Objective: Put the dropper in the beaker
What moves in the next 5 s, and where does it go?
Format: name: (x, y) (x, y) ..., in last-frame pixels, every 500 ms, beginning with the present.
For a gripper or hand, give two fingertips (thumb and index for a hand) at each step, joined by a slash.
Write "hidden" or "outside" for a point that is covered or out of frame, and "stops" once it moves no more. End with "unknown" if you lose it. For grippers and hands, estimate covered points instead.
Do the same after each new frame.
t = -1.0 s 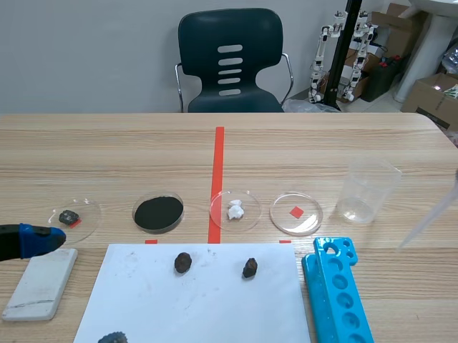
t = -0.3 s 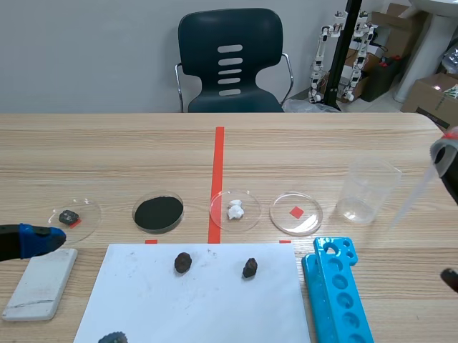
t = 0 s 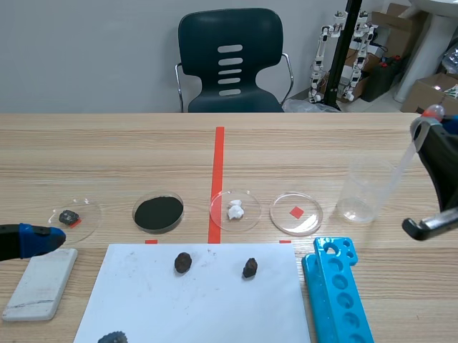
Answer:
clear plastic dropper with red band: (411, 152) (424, 103) (412, 118) (386, 151) (378, 171) (387, 186) stops
right robot hand: (442, 122)/(423, 124) (457, 72)/(442, 70) (439, 90)/(425, 88) (406, 125)/(395, 122) (397, 141)/(385, 139) (419, 143)/(360, 142) (423, 147)/(362, 147) (428, 152)/(365, 155) (432, 156)/(367, 162) stops
robot's right gripper: (420, 128)/(421, 128) (439, 75)/(441, 75) (426, 92)/(428, 92) (397, 125)/(398, 125) (386, 142)/(398, 142) (362, 145)/(420, 144) (368, 154)/(430, 150) (368, 165)/(433, 158) stops

